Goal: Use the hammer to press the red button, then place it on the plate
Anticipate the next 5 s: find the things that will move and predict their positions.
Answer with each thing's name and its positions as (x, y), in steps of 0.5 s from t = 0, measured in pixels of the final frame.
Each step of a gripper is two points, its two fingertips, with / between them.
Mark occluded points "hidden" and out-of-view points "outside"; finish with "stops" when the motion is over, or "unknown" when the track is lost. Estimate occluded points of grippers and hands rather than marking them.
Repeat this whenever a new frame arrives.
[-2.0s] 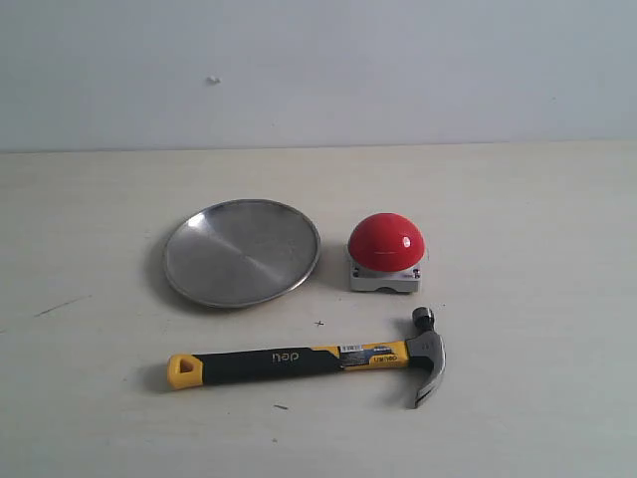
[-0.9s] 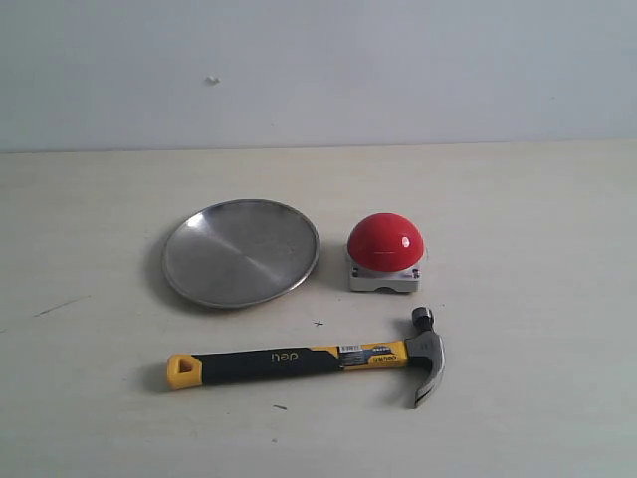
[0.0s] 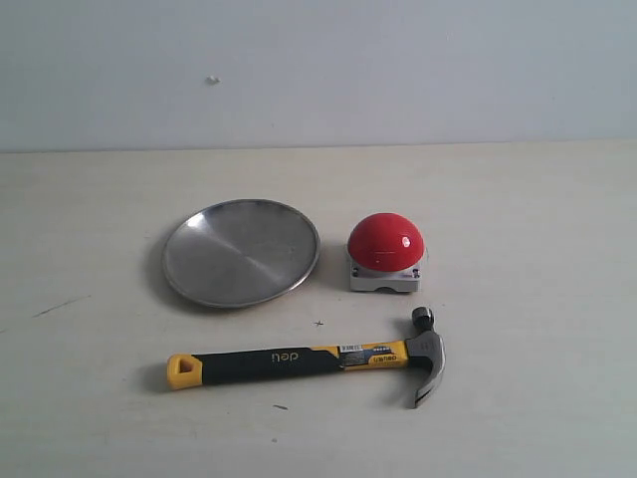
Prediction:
robot's left gripper: outside (71, 172)/(72, 172) (291, 302)/(296, 318) (342, 335)/(355, 374) (346, 332)/(359, 370) (348, 333)/(360, 372) (359, 327)/(370, 368) (369, 326)/(375, 373) (373, 333)/(380, 383) (371, 340)/(378, 390) (377, 341)/(386, 390)

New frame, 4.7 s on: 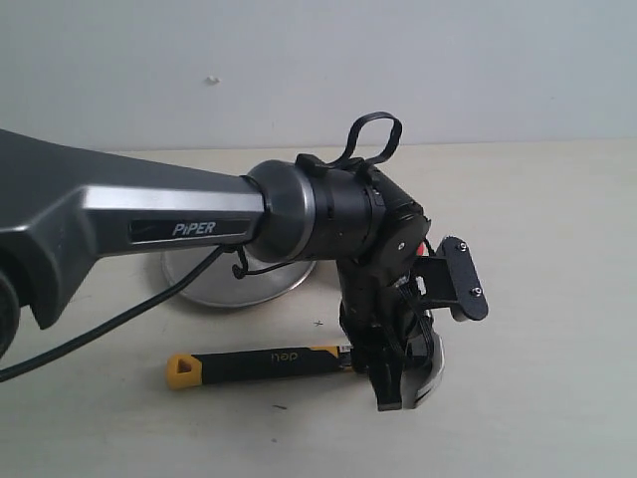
black and yellow claw hammer: (311, 361) (311, 361) (311, 361) (309, 359) (306, 358) (289, 365) (312, 351) (363, 323) (410, 297) (442, 268) (454, 234)
robot's left gripper: (379, 335)/(386, 385) (377, 342)/(385, 391) (376, 339)/(387, 386) (381, 341)/(392, 387) (380, 352)/(386, 380) (365, 358)/(371, 387) (390, 311)/(400, 339) (430, 279)/(446, 306) (455, 239)/(477, 260) (451, 176)/(475, 193) (477, 145)/(503, 157)

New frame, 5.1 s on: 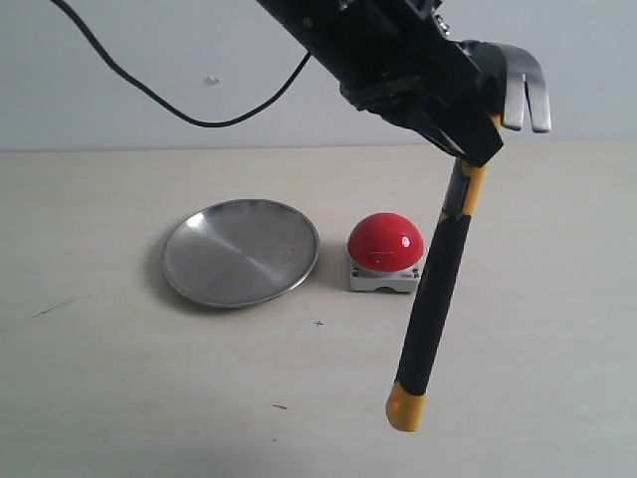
black and yellow claw hammer: (456, 227) (451, 233) (442, 236) (426, 234) (411, 232) (405, 243) (403, 258) stops
robot's left gripper: (469, 144)/(494, 156) (460, 154)/(480, 160) (409, 147)/(419, 147) (398, 151)/(407, 149) (379, 142)/(388, 137) (375, 146)/(384, 140) (369, 168)/(378, 161) stops
robot's right gripper: outside outside outside outside outside (557, 334)/(558, 334) (584, 262)/(584, 262) outside outside (626, 255)/(626, 255) (500, 330)/(511, 326)

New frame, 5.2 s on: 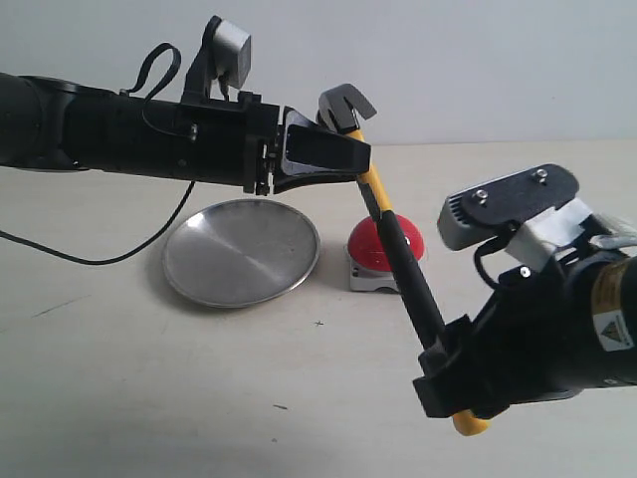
black and yellow claw hammer: (401, 257) (402, 258) (403, 258) (418, 255) (450, 258) (484, 265) (522, 276) (533, 323) (503, 307) (515, 279) (489, 245)
robot's left gripper: (367, 168)/(376, 159) (367, 168)/(376, 159) (367, 168)/(376, 158) (360, 170)/(383, 140) (359, 176)/(381, 151) (306, 142)/(313, 135) (87, 82)/(87, 82) outside stops
robot's right gripper: (423, 368)/(482, 339) (371, 366)/(425, 342) (398, 358)/(423, 345) (407, 335)/(432, 323) (434, 323)/(460, 314) (500, 308)/(529, 299) (573, 347)/(605, 339) (529, 403)/(559, 392) (477, 358)/(505, 347) (517, 345)/(543, 335) (485, 319)/(510, 309)

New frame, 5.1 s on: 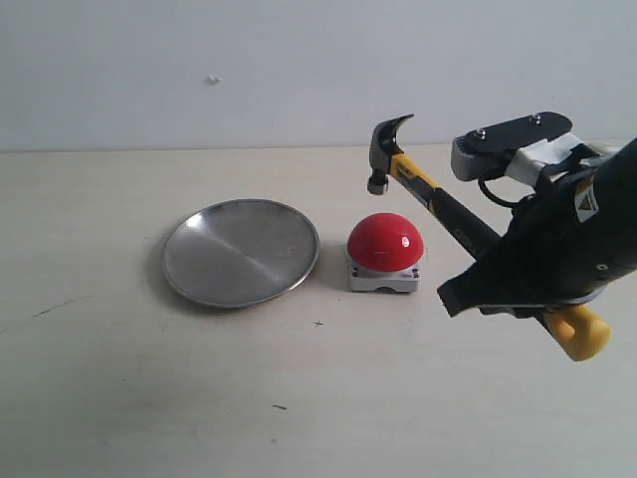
black and yellow claw hammer: (482, 238) (481, 241) (489, 193) (518, 169) (484, 180) (461, 246) (371, 162) (363, 153) (345, 129) (275, 152) (221, 230)
robot's right gripper: (472, 303)/(496, 294) (475, 307)/(499, 297) (502, 226)/(528, 216) (514, 264)/(541, 253) (487, 211)/(514, 201) (472, 340)/(494, 329) (343, 210)/(365, 210) (312, 223)/(332, 228) (333, 166)/(359, 169) (223, 242)/(244, 253) (187, 260)/(204, 271)

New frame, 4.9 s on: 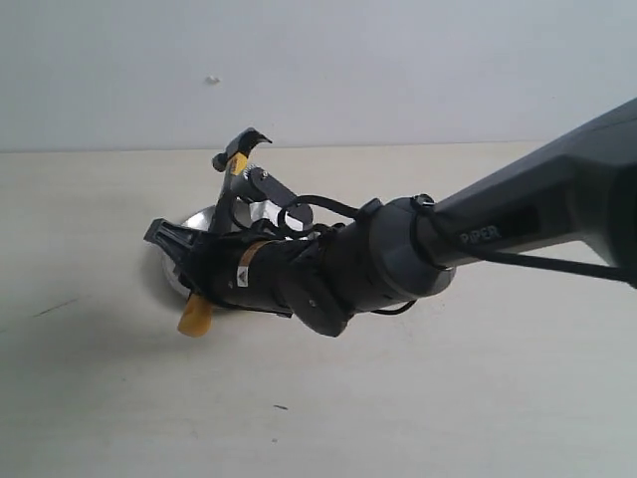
black and yellow claw hammer: (220, 229) (224, 232) (226, 248) (226, 250) (230, 251) (237, 252) stops
robot's right gripper: (181, 260)/(199, 271) (185, 258)/(201, 270) (187, 277)/(202, 288) (176, 270)/(203, 289) (195, 268)/(232, 289) (204, 270)/(255, 290) (257, 274)/(260, 273) (294, 328)/(295, 328) (367, 343)/(368, 343) (363, 311)/(363, 310) (565, 202)/(565, 202)

